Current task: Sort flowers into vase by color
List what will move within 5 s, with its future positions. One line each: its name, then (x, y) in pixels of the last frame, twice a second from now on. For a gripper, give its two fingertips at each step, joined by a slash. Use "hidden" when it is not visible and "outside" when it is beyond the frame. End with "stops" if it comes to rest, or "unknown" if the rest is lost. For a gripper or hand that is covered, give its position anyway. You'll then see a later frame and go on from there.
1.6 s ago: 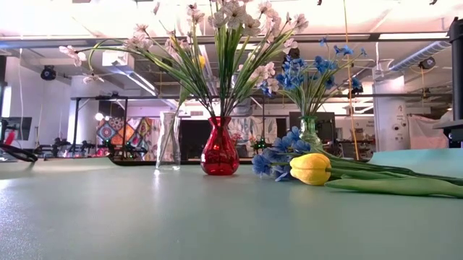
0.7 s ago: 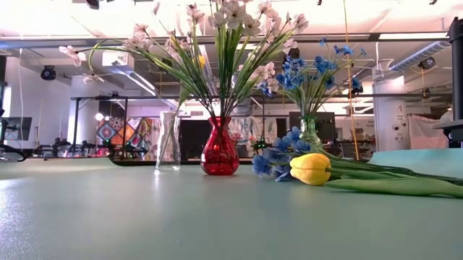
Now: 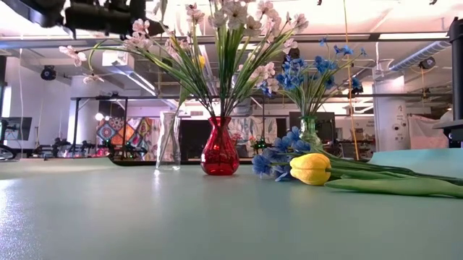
yellow tulip: (163, 13) (170, 32) (177, 52) (180, 68) (179, 96) stops
robot's left gripper: (167, 28)/(167, 28) (178, 49)/(178, 49) (181, 61)/(181, 61) (180, 68)/(181, 66) (175, 69)/(178, 63) (157, 48)/(159, 40) (154, 23)/(151, 10) (142, 31)/(139, 16) (129, 17)/(126, 0) (132, 19)/(129, 3) (131, 23)/(128, 8)
robot's right gripper: outside outside outside/(230, 0) outside/(232, 4) outside/(234, 7) outside/(248, 3) outside/(290, 11) (330, 15)/(331, 33) (349, 79)/(356, 91) (360, 116)/(358, 130) (353, 120)/(354, 130)

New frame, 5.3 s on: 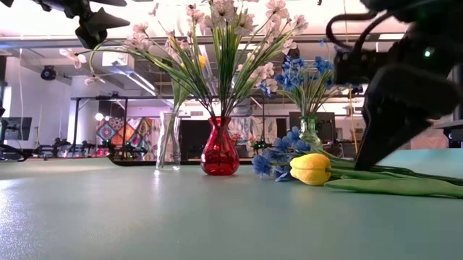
blue flower bunch: (322, 160) (322, 160) (325, 157) (328, 121) (332, 58) (337, 32) hidden hidden hidden hidden hidden
robot's left gripper: (130, 22)/(127, 7) (131, 23)/(128, 8) (131, 23)/(128, 8) (131, 24)/(128, 8) (138, 3)/outside outside outside outside outside outside outside
robot's right gripper: (357, 167)/(357, 163) (349, 187)/(356, 182) (351, 181)/(353, 180) (339, 137)/(339, 137) (328, 69)/(328, 69) (324, 12)/(324, 13) outside outside outside outside outside

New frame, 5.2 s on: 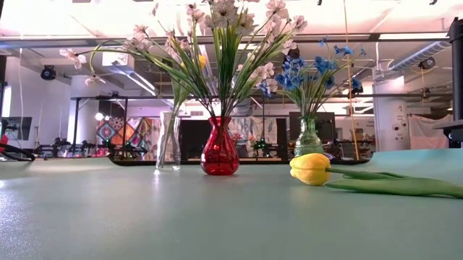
blue flower bunch: hidden hidden hidden hidden hidden (308, 9) (308, 23) (312, 34) (314, 38) (317, 42) (318, 42)
robot's right gripper: outside outside outside outside outside (310, 7)/(310, 7) (303, 42)/(303, 42) (307, 50)/(307, 51) (308, 54)/(309, 54) (310, 59)/(311, 59) (311, 58)/(312, 58)

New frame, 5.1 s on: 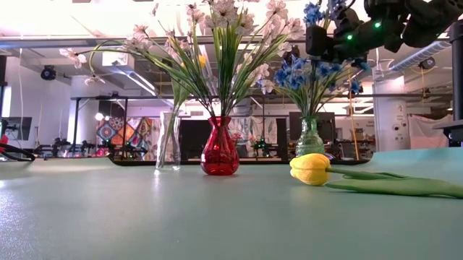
blue flower bunch: (318, 42) (318, 43) (315, 60) (315, 68) (315, 75) (314, 76) (313, 77) (312, 78) stops
robot's right gripper: (311, 57)/(312, 58) (310, 58)/(311, 59) (305, 72)/(305, 72) (304, 75)/(305, 76) (304, 68)/(312, 70) (304, 71)/(312, 74) (301, 66)/(312, 70) (308, 60)/(321, 64) (303, 65)/(312, 68) (309, 69)/(309, 69) (308, 75)/(308, 75)

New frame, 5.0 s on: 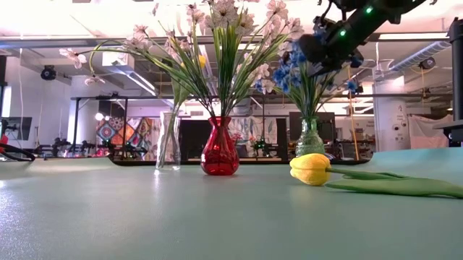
robot's right gripper: (308, 75)/(308, 75) (306, 83)/(307, 83) (305, 66)/(316, 68) (309, 26)/(321, 35) outside (392, 74)/(390, 96) (386, 169)/(384, 172) (385, 196)/(385, 195) (379, 123)/(378, 123) outside outside

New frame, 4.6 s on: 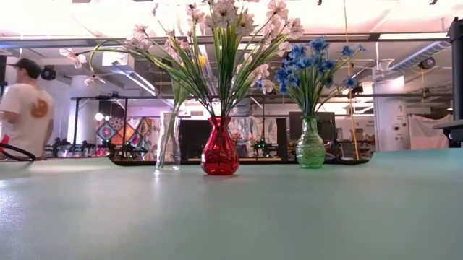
yellow tulip: hidden hidden hidden hidden hidden hidden hidden (169, 21) (174, 45) (178, 56) (181, 65)
robot's left gripper: outside outside outside outside outside outside outside (167, 16)/(167, 16) (173, 42)/(173, 42) (178, 56)/(178, 56) (179, 61)/(179, 61)

